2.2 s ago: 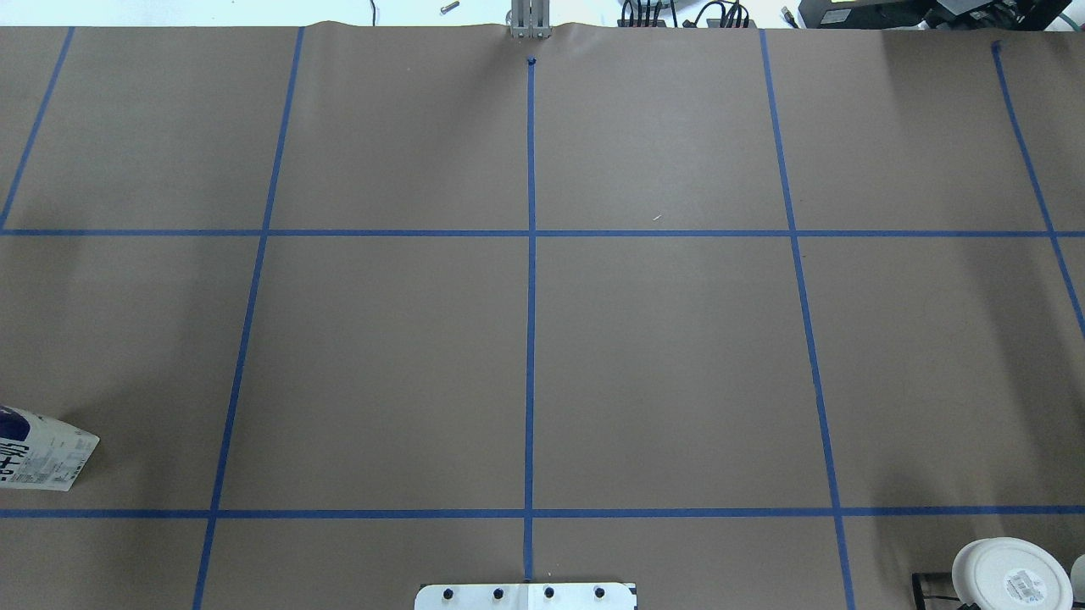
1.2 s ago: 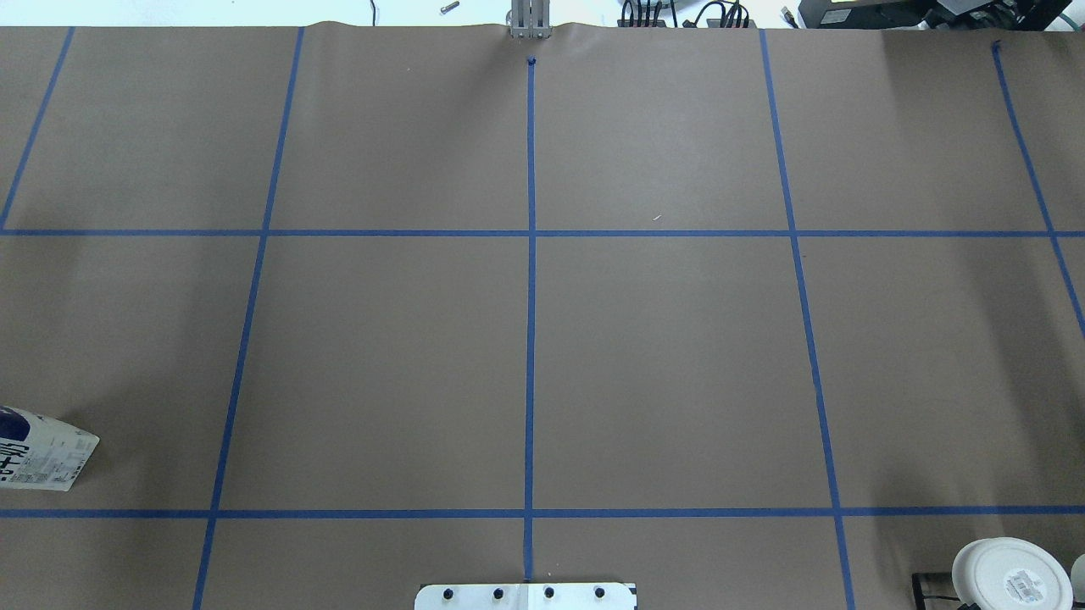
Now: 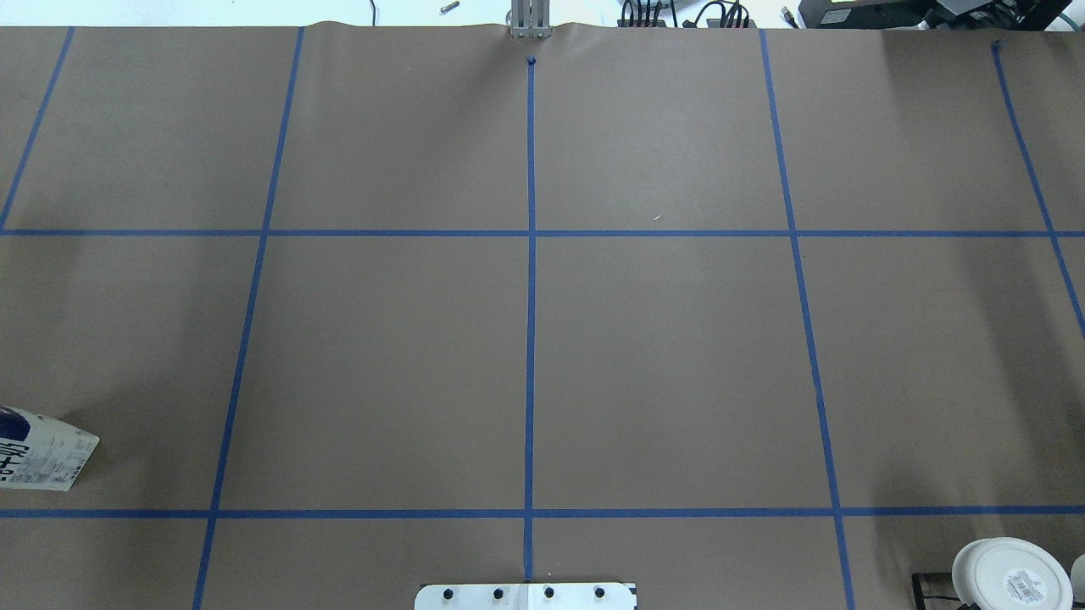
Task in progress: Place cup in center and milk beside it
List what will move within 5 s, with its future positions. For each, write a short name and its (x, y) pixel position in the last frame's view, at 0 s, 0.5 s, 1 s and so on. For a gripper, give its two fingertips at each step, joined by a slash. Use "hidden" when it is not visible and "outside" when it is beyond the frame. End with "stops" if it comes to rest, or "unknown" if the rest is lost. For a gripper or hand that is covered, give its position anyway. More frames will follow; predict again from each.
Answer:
white mug: hidden hidden hidden hidden hidden hidden hidden hidden (1019, 177) (828, 149) (597, 195)
robot's right gripper: outside outside outside outside outside outside outside outside outside (819, 114)/(822, 114) (624, 189)/(627, 190)

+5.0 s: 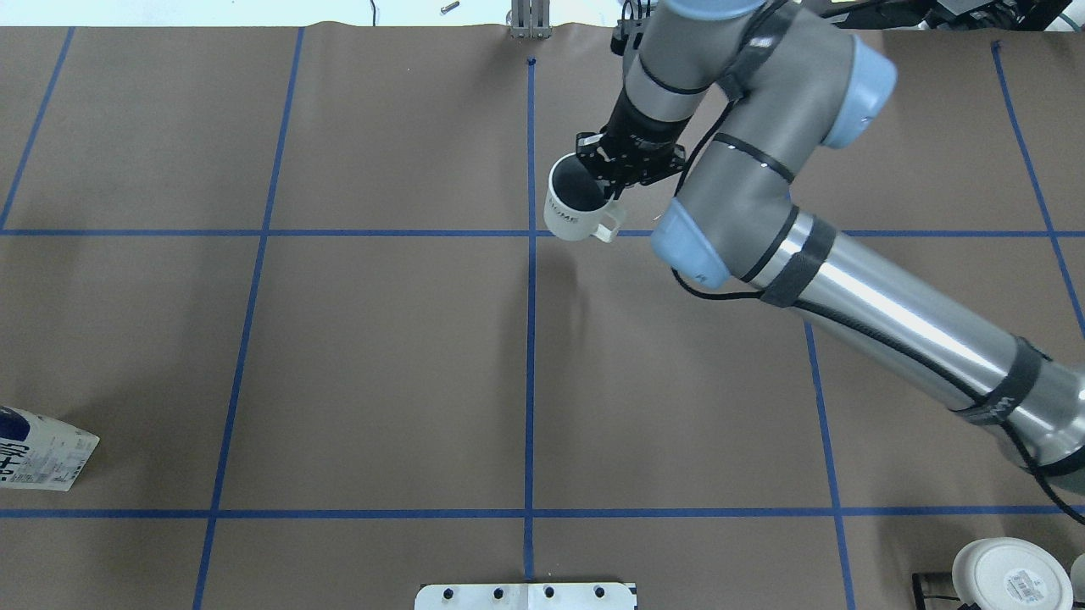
white mug: (580, 198) (542, 234) (550, 233) stops
robot's right gripper: (615, 193)/(618, 194) (567, 230)/(570, 231) (573, 226)/(580, 227) (563, 195)/(616, 200) (640, 174)/(705, 183) (707, 175)/(769, 186) (753, 158)/(815, 172) (792, 160)/(855, 170) (802, 165)/(865, 173) stops

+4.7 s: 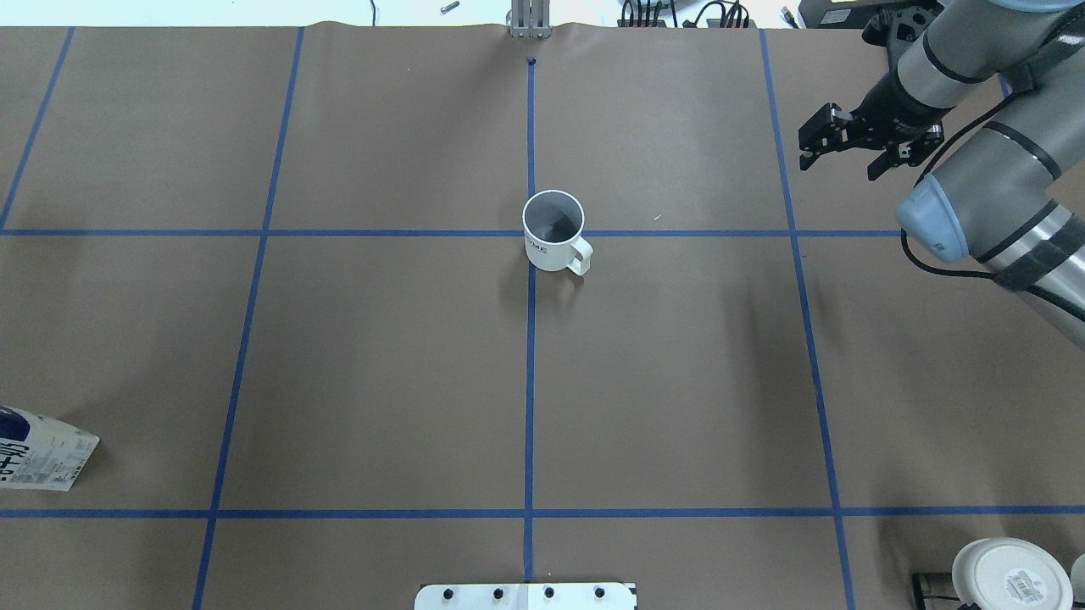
blue and white milk carton: (30, 447) (39, 432) (59, 396) (123, 310) (264, 220) (403, 201) (466, 206) (479, 212) (492, 218) stops
robot's left gripper: outside outside outside/(6, 419) (79, 279)/(115, 287) (228, 172)/(266, 175) (388, 165)/(424, 164) (463, 178)/(497, 176) (477, 194)/(511, 193) (453, 179)/(518, 176) (308, 125)/(384, 124) (33, 150)/(115, 152)
robot's right gripper: (803, 167)/(866, 175) (801, 167)/(863, 176) (800, 167)/(862, 175) (810, 166)/(873, 175) (836, 166)/(899, 177) (845, 171)/(908, 182) (847, 174)/(910, 185) (848, 174)/(911, 185) (848, 175)/(910, 185) (886, 178)/(950, 187) (1025, 202)/outside

